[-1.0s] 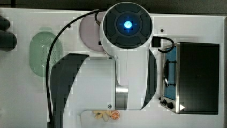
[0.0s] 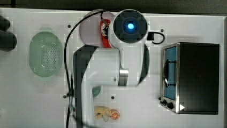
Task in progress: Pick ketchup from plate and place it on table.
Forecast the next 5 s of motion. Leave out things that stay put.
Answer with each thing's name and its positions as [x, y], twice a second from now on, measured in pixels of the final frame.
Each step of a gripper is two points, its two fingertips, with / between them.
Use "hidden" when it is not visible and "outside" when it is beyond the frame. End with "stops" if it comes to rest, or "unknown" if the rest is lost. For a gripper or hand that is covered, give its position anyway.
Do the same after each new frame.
red ketchup bottle: [106, 34] hidden hidden hidden hidden [108, 32] hidden [112, 28] hidden hidden hidden
gripper: [127, 49]/[112, 35] [119, 45]/[104, 38] [115, 40]/[101, 37] [116, 38]/[102, 36] [115, 37]/[101, 35] [115, 34]/[105, 33] [116, 38]/[106, 37] [122, 36]/[109, 35] [125, 51]/[111, 48] [126, 75]/[116, 71] [128, 76]/[115, 71]

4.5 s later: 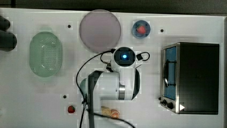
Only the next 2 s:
gripper: [126, 74]/[115, 71] [129, 76]/[115, 72] [130, 72]/[115, 65] [133, 73]/[120, 60] [138, 64]/[121, 46]

